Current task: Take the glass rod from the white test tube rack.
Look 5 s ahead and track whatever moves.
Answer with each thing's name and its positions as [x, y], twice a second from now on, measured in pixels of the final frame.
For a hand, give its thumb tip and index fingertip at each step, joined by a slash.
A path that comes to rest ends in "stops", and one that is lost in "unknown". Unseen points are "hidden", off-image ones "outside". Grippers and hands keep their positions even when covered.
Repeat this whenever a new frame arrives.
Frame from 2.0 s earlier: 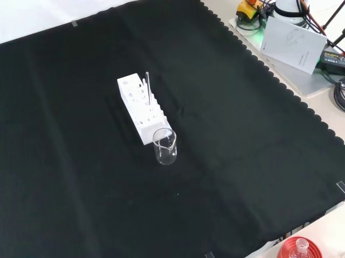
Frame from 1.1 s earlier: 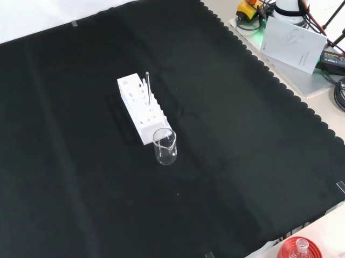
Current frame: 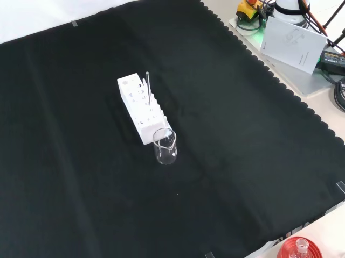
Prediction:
white five-fingered robot hand: outside outside outside outside [196, 8]/[155, 0] [191, 18]/[150, 9] [181, 32]/[140, 24] [177, 41]/[136, 35] [169, 54]/[129, 52] [168, 64]/[129, 66] [167, 71]/[131, 73]

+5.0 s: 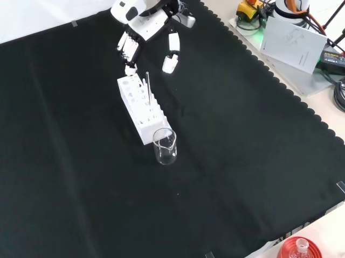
clear glass rod: [149, 100] [149, 100] [149, 100] [149, 100] [149, 100] [149, 100] [149, 100] [149, 99] [149, 98] [148, 96] [148, 91]
white five-fingered robot hand: [167, 71]/[131, 73] [167, 74]/[133, 76] [162, 77]/[131, 78] [161, 80]/[135, 81] [160, 82]/[140, 83] [157, 82]/[141, 83] [155, 81]/[142, 83] [154, 81]/[143, 83] [153, 81]/[143, 82] [153, 80]/[144, 81] [153, 75]/[144, 76]

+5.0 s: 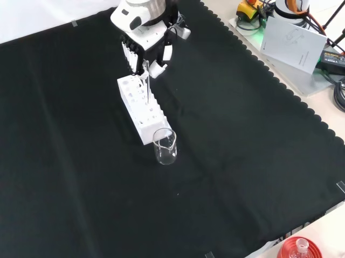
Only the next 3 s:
clear glass rod: [148, 91] [147, 86] [148, 78] [148, 71] [148, 63] [151, 61] [154, 60]
white five-fingered robot hand: [153, 75]/[144, 76] [151, 69]/[142, 70] [152, 60]/[143, 61] [157, 53]/[148, 52] [160, 45]/[150, 44] [163, 42]/[154, 41] [167, 40]/[158, 39]

